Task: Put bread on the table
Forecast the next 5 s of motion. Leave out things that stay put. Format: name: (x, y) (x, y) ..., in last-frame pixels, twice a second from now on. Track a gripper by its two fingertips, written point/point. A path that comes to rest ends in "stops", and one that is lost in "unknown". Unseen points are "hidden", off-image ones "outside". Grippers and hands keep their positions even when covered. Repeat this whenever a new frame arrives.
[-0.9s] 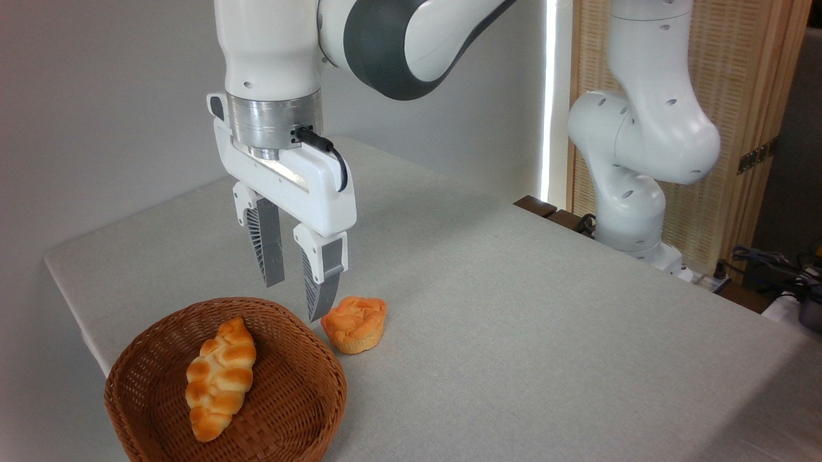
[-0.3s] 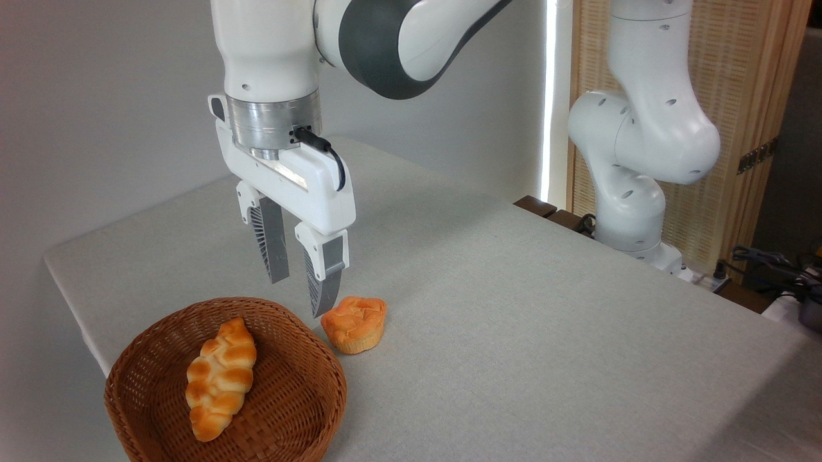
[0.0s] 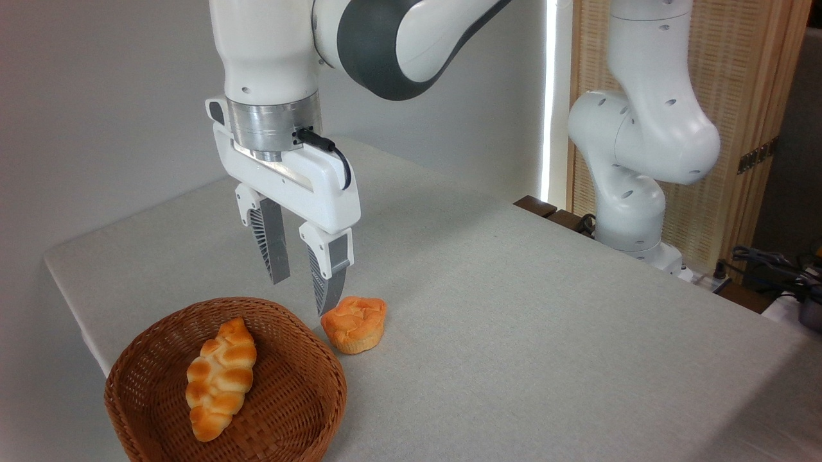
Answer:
braided bread loaf: (220, 379) (220, 379) (220, 379) (220, 379) (220, 379) (220, 379) (217, 378) (213, 377) (202, 371) (210, 335) (275, 299)
robot gripper: (280, 282)/(325, 314) (258, 289)/(315, 314) (232, 304)/(295, 325) (203, 326)/(270, 342) (194, 333)/(260, 348) (189, 357)/(253, 373) (186, 370)/(248, 388) (186, 370)/(244, 385) (180, 361)/(231, 375) (192, 319)/(239, 332) (261, 280)/(300, 293)

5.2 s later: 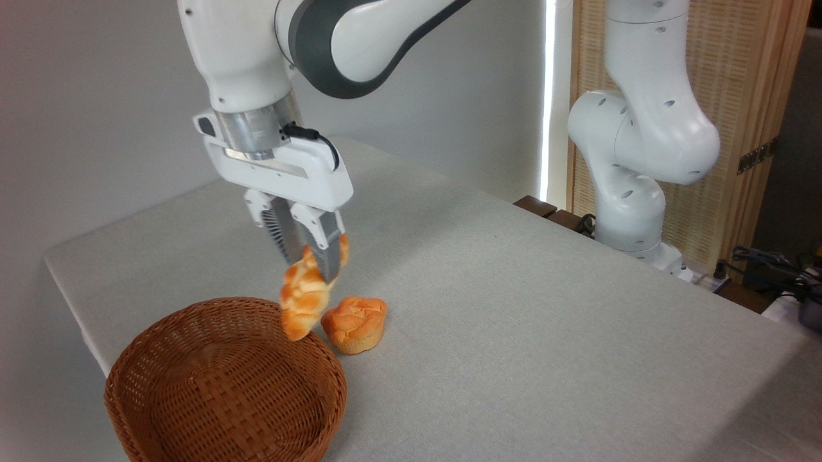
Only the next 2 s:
braided bread loaf: (310, 287) (330, 260) (333, 260) (343, 272) (349, 280)
robot gripper: (297, 268)/(331, 282) (316, 246)/(346, 263) (305, 250)/(337, 270) (289, 268)/(327, 293) (279, 278)/(321, 307)

